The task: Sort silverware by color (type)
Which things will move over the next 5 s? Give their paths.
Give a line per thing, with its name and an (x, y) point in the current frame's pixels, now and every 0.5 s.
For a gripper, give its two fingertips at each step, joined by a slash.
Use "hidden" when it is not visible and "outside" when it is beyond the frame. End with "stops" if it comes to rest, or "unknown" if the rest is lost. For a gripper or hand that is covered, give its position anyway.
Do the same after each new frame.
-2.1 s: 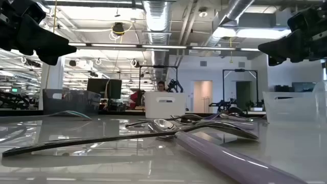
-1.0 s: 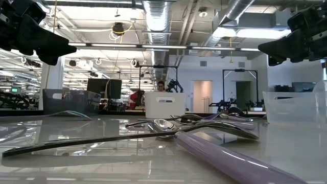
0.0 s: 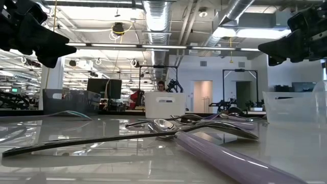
iridescent spoon with reddish bowl: (246, 118) (246, 118) (246, 118) (246, 118) (246, 118) (246, 118) (245, 117) (236, 94) (252, 73) (290, 60) (302, 73)
robot's left gripper: (75, 47)/(68, 39) (79, 51)/(79, 43) (87, 50)/(88, 43) (91, 57)/(92, 51) (91, 57)/(92, 50) (91, 57)/(92, 51) (91, 58)/(92, 51) (90, 60)/(92, 54) (90, 61)/(91, 55) (89, 66)/(90, 59) (89, 67)/(90, 60)
robot's right gripper: (260, 48)/(259, 49) (259, 43)/(258, 44) (238, 57)/(239, 58) (234, 88)/(242, 89) (229, 111)/(239, 111) (231, 118)/(242, 117) (235, 120)/(238, 120) (230, 96)/(231, 97) (222, 52)/(222, 53) (290, 60)/(291, 62) (310, 72)/(311, 73)

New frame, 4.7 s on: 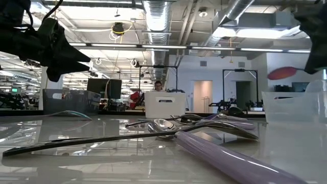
iridescent spoon with reddish bowl: (302, 71) (302, 74) (302, 84) (301, 108) (301, 118) stops
robot's left gripper: (89, 67)/(89, 60) (89, 67)/(90, 60) (89, 67)/(90, 60) (88, 70)/(89, 64) (88, 70)/(89, 63) (87, 73)/(88, 66) (87, 73)/(88, 66) (87, 71)/(86, 63) (78, 39)/(70, 24) (77, 23)/(64, 3) (82, 59)/(74, 45)
robot's right gripper: (307, 71)/(309, 71) (307, 75)/(308, 75) (308, 79)/(309, 80) (311, 81)/(314, 81) (302, 66)/(306, 68) (263, 39)/(265, 45) (256, 35)/(257, 45) (307, 24)/(305, 39) outside/(326, 29) outside/(323, 29) (291, 23)/(287, 36)

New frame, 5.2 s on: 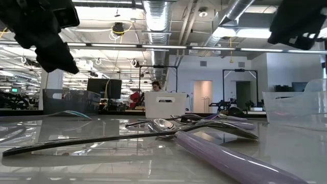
iridescent rainbow spoon: (47, 116) (47, 116) (49, 113) (51, 110) (57, 98) (76, 46) (81, 4) (85, 6) (89, 8) (86, 6) (82, 4)
robot's left gripper: (77, 70)/(72, 61) (59, 88)/(58, 86) (56, 115)/(54, 116) (54, 121)/(52, 122) (74, 98)/(74, 98) (103, 37)/(102, 36) outside outside outside outside outside
robot's right gripper: (273, 30)/(271, 41) (240, 45)/(240, 53) (234, 50)/(235, 57) (233, 51)/(234, 59) (232, 50)/(233, 57) (216, 48)/(218, 54) (172, 20)/(174, 26) (133, 22)/(136, 28) (95, 11)/(103, 26) outside/(93, 10) outside

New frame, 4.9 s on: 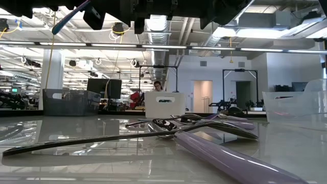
iridescent rainbow spoon: (85, 5) (72, 3) (118, 27) (171, 17) (223, 8) (279, 34) (302, 74) (302, 104) (302, 117) stops
robot's left gripper: outside outside outside outside (115, 11)/(112, 6) (112, 27)/(108, 19) (114, 27)/(109, 19) (116, 21)/(112, 12) (119, 26)/(116, 18) (135, 64)/(134, 58) (170, 113)/(173, 112)
robot's right gripper: outside outside outside/(99, 0) (106, 31)/(106, 31) (187, 8)/(187, 9) (311, 45)/(311, 45) outside outside (321, 73)/(325, 73) (276, 47)/(279, 52) (275, 45)/(278, 50)

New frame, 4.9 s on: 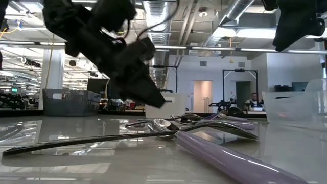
silver spoon: (168, 120) (174, 120) (151, 119) (143, 119) (139, 112) (135, 77) (109, 45) (78, 70) (76, 83) (76, 85) hidden
lavender-handled utensil: (219, 124) (219, 124) (205, 123) (204, 123) (202, 123) stops
robot's left gripper: (164, 108)/(166, 105) (169, 128)/(172, 128) (152, 117)/(153, 118) (148, 109)/(150, 111) (143, 129)/(144, 130) (153, 66)/(153, 66) (111, 37)/(111, 37) (84, 73)/(84, 73) (82, 88)/(82, 88) stops
robot's right gripper: (276, 45)/(279, 50) (275, 45)/(278, 50) (275, 45)/(277, 50) (270, 47)/(272, 52) (271, 47)/(273, 52) (270, 47)/(272, 52) (268, 46)/(270, 51) (269, 46)/(270, 51) (262, 46)/(263, 50) stops

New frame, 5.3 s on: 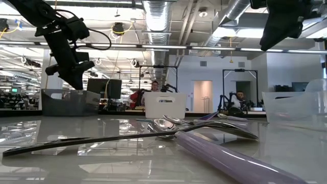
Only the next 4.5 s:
robot's left gripper: (79, 89)/(81, 89) (93, 76)/(95, 76) (110, 45)/(109, 42) (124, 48)/(120, 45) (168, 92)/(164, 96) (136, 74)/(134, 73) (135, 68)/(133, 67) (134, 75)/(132, 73) (126, 83)/(124, 82) (127, 82)/(125, 81)
robot's right gripper: (262, 44)/(263, 49) (263, 41)/(265, 48) (249, 26)/(251, 34) (246, 16)/(248, 25) (239, 36)/(239, 43) (212, 108)/(215, 109) (199, 136)/(206, 133) (194, 101)/(194, 101) (179, 56)/(179, 56) (183, 105)/(185, 107)

